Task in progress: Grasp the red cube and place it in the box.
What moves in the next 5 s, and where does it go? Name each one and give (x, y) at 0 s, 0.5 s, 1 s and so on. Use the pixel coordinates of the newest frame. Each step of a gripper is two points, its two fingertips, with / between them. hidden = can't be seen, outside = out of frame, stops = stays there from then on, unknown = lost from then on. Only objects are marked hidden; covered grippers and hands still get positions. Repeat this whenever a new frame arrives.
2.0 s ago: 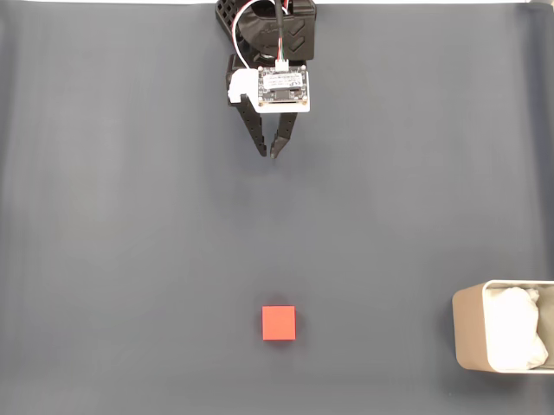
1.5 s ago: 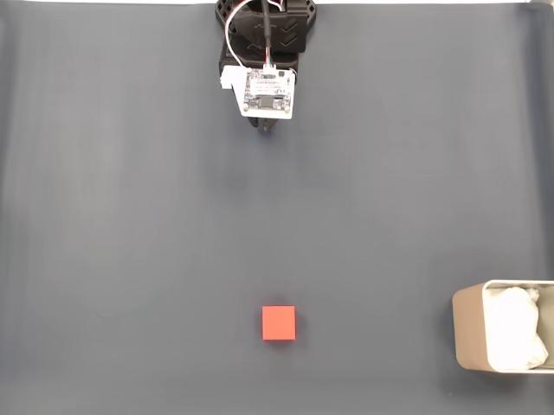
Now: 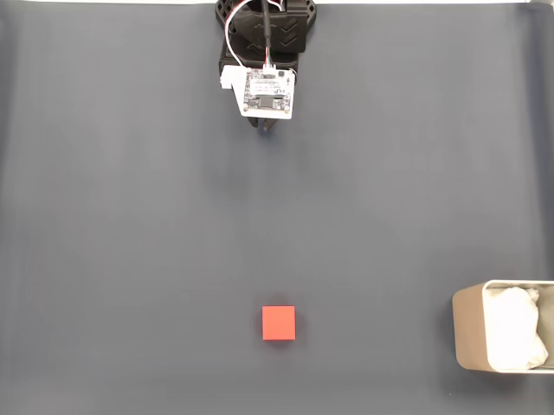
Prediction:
black robot gripper: (256, 127)/(265, 130) (257, 135)/(266, 137) (258, 144)/(267, 145) (259, 151)/(269, 152) (259, 153)/(269, 154) (260, 156)/(270, 158) (261, 178)/(273, 181) (261, 204)/(307, 207) (258, 228)/(317, 231) (255, 252)/(326, 255) (254, 276)/(331, 278)

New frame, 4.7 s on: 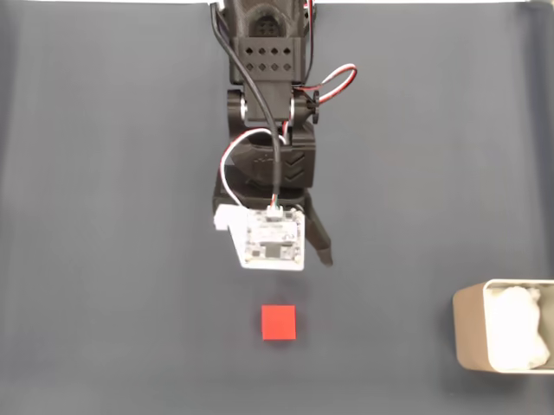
black robot gripper: (254, 262)/(330, 265) (254, 286)/(331, 287) (255, 306)/(333, 306) (257, 310)/(334, 309) (260, 315)/(335, 313) (261, 319)/(336, 316) (261, 323)/(336, 321) (262, 325)/(322, 323) (263, 326)/(308, 325) (263, 328)/(297, 327) (266, 328)/(300, 327)

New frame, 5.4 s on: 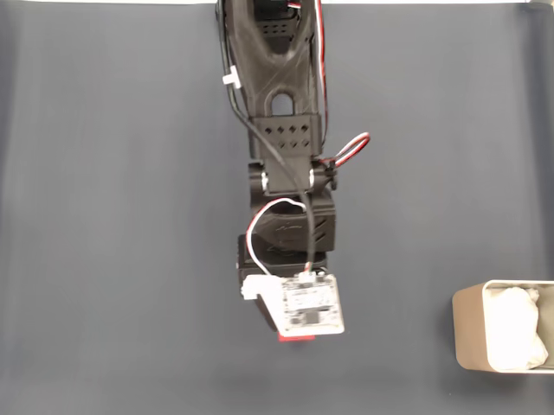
red cube: (295, 323) (359, 333) (444, 309) (522, 302) (544, 303) (538, 312) (535, 321) (533, 326) (523, 328) (507, 327) (504, 327)
black robot gripper: (277, 331)/(313, 329) (338, 345)/(384, 335) (424, 324)/(466, 302) (503, 321)/(544, 290) (528, 322)/(552, 292) (523, 332)/(552, 302) (520, 340)/(552, 311) (518, 345)/(552, 316) (517, 346)/(552, 310) (515, 343)/(552, 297) (513, 342)/(552, 293)

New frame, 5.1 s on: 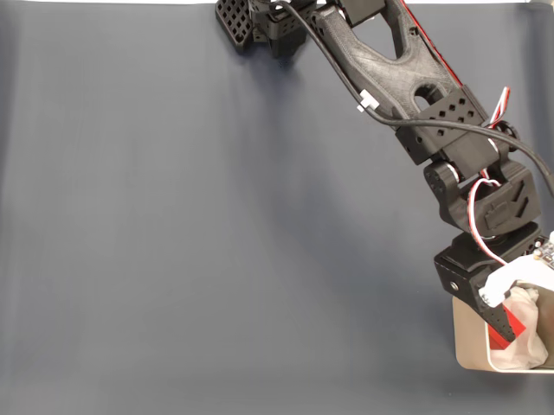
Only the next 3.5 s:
black robot gripper: (512, 342)/(552, 292) (433, 325)/(465, 293) (354, 309)/(377, 293) (275, 293)/(288, 294) (258, 208)/(270, 210) (262, 146)/(271, 149) (261, 126)/(269, 129) (261, 126)/(269, 130)

